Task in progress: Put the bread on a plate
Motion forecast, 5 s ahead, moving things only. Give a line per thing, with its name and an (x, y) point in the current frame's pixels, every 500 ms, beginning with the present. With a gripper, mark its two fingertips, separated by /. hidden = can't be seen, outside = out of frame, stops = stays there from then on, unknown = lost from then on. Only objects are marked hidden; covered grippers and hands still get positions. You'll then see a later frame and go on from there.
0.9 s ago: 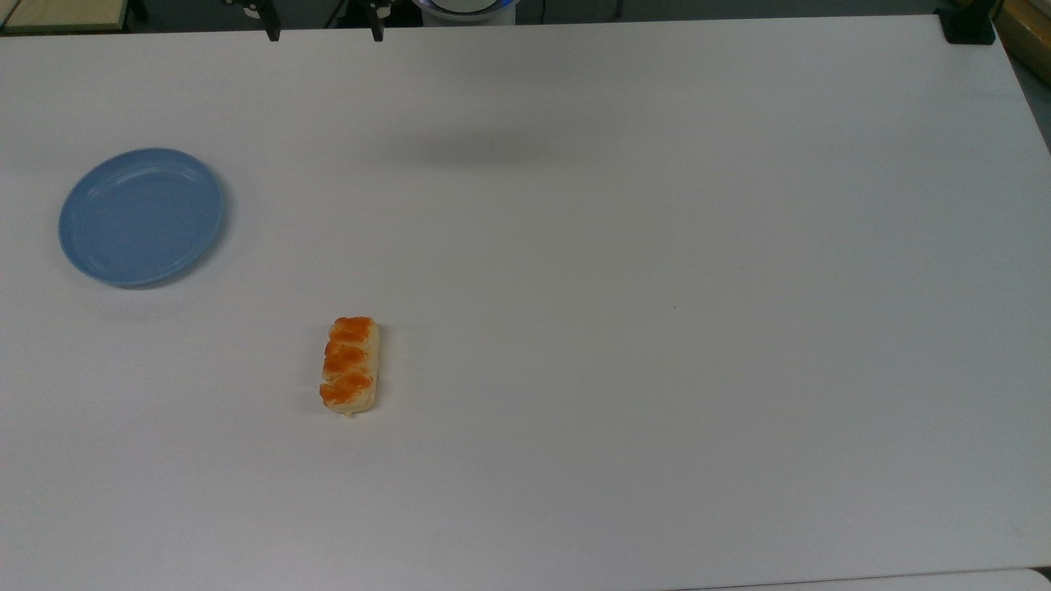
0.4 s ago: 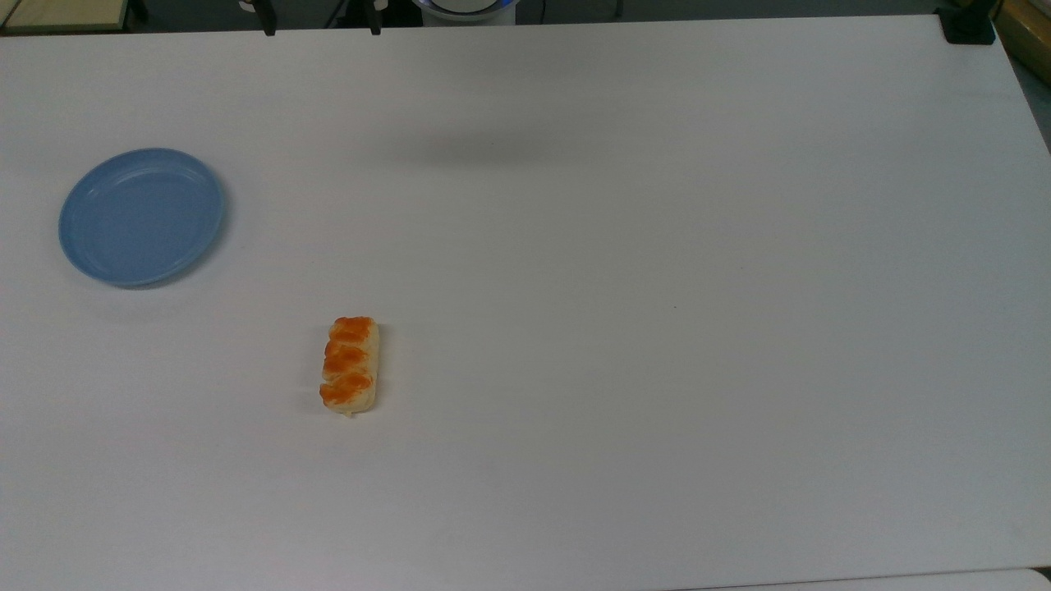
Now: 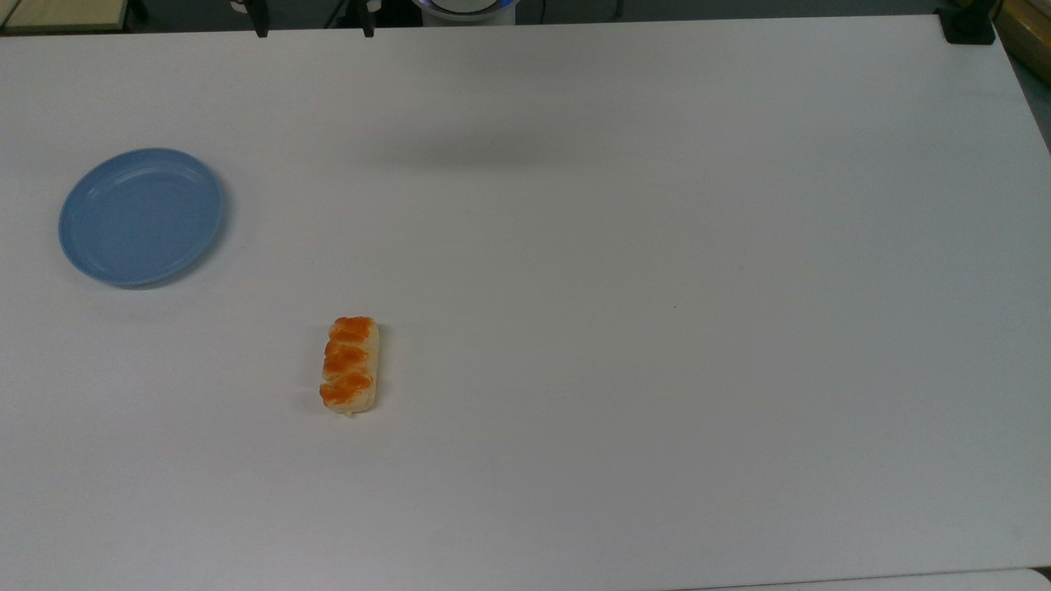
gripper: (267, 29)/(364, 29) (252, 27)/(349, 29) (252, 27)/(348, 28) (247, 28)/(343, 29) (246, 36)/(343, 37) (257, 123)/(350, 125) (278, 223)/(363, 227) (325, 299)/(403, 305) (331, 317)/(407, 322) (327, 330)/(402, 336) (335, 339)/(383, 345)

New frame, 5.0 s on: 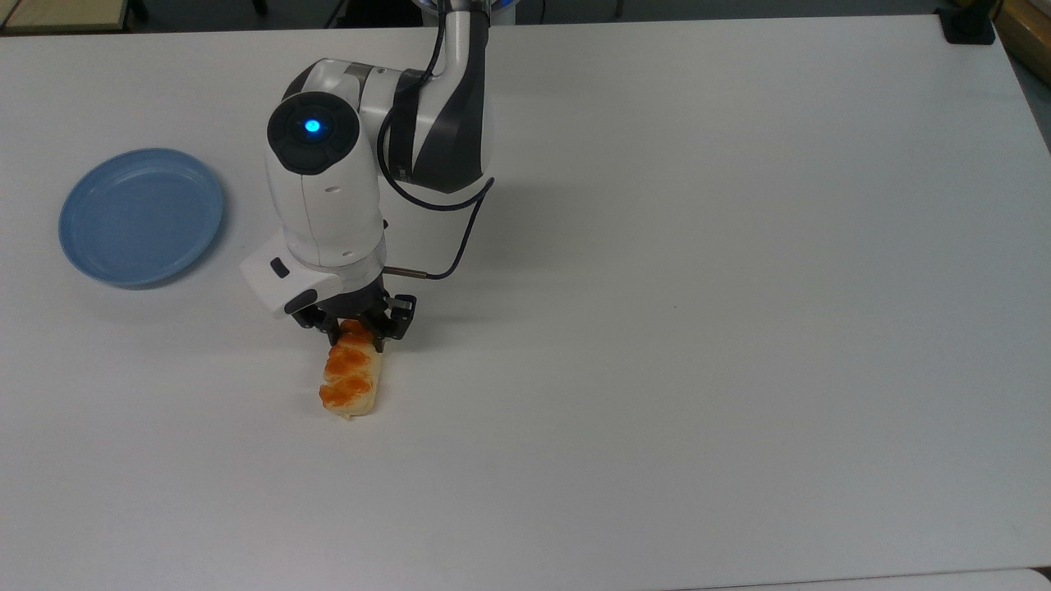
golden bread loaf: (351, 368) (322, 365) (211, 303) (142, 242) (144, 212) (137, 206) (139, 204) (149, 204) stops
gripper: (336, 339)/(382, 345) (324, 340)/(345, 343) (202, 270)/(225, 275) (131, 212)/(154, 215) (133, 187)/(155, 186) (120, 174)/(141, 173) (110, 182)/(151, 181) (87, 177)/(164, 176) (85, 74)/(163, 85) (239, 22)/(327, 30) (266, 42)/(359, 46)

